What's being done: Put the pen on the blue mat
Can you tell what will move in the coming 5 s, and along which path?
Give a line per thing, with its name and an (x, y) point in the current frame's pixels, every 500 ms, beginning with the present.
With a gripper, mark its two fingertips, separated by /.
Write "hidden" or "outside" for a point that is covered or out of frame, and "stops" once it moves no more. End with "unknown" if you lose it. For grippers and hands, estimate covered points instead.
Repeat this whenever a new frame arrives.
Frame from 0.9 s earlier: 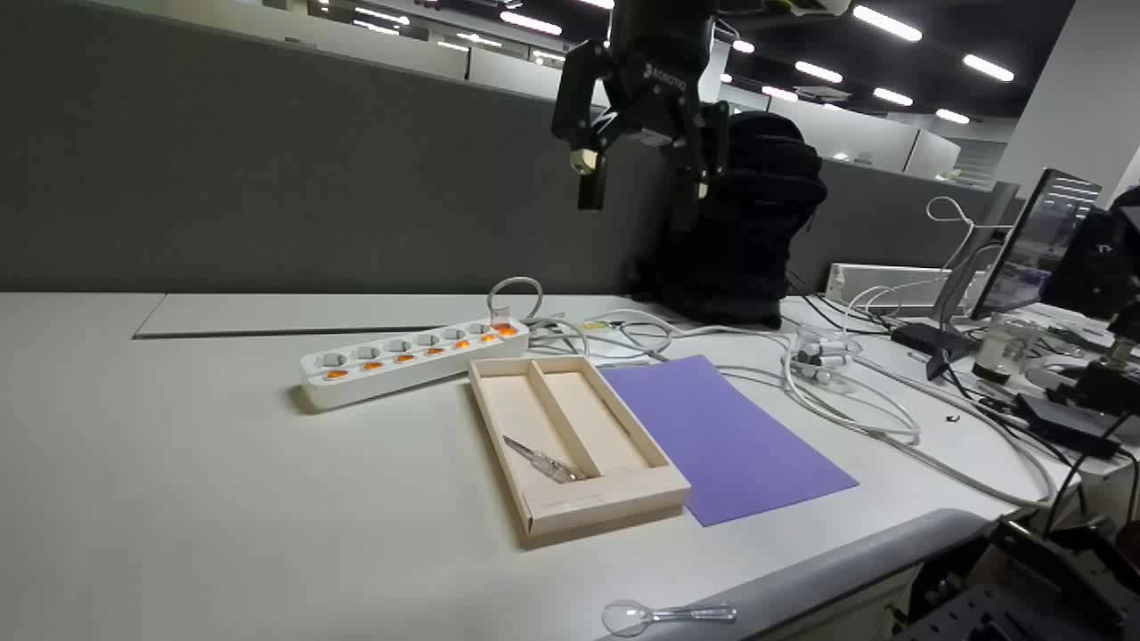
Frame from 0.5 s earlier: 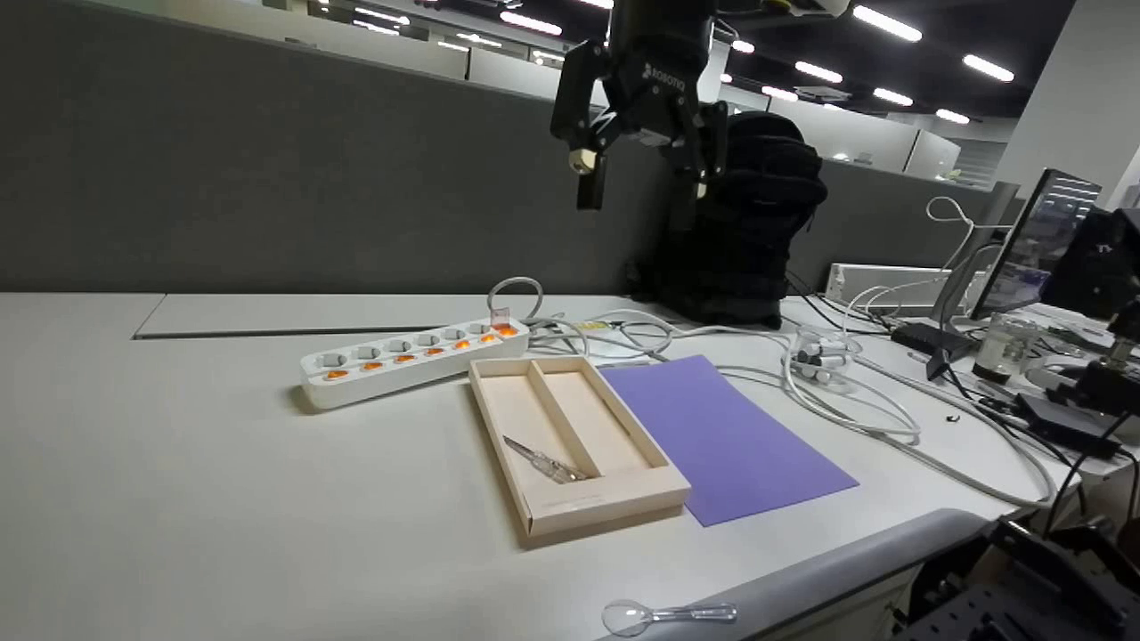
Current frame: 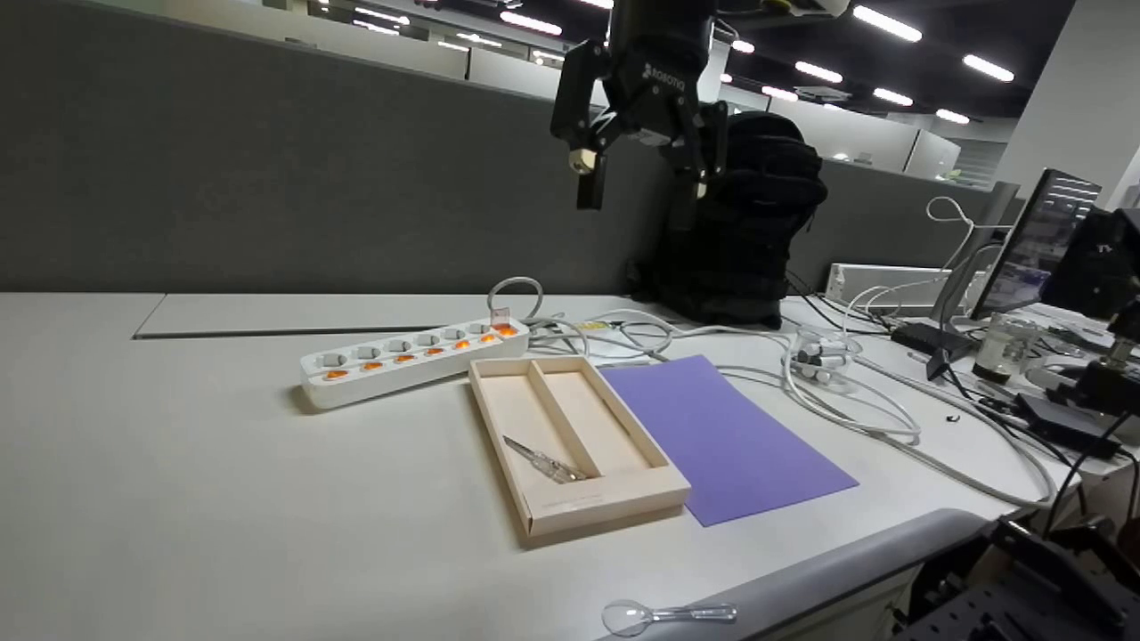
gripper: (676, 226)/(594, 208) (647, 233)/(568, 221) (605, 271)/(542, 286) (599, 299)/(552, 327) (572, 300)/(539, 339) (560, 321)/(534, 364) (547, 349)/(531, 395) (538, 399)/(539, 445) (532, 413)/(539, 459) (536, 427)/(541, 463) (536, 447)/(536, 461)

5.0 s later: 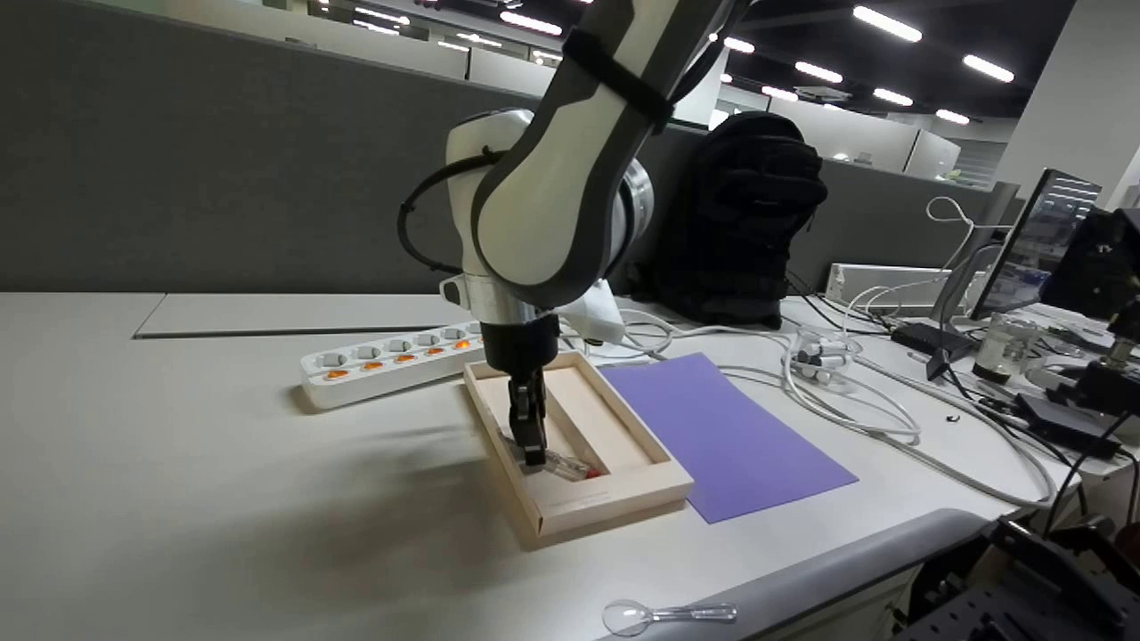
clear pen with red cap: (554, 459) (531, 450) (539, 416) (573, 397) (631, 369) (679, 355) (688, 384) (692, 409) (696, 422) stops
gripper: (536, 447)/(536, 461) (519, 451)/(515, 459) (516, 394)/(508, 399) (567, 390)/(558, 395) (617, 352)/(607, 355) (681, 335)/(670, 336) (684, 373)/(674, 373) (691, 396)/(681, 396) (697, 410)/(687, 409) (705, 413)/(676, 410) (695, 385)/(641, 384)

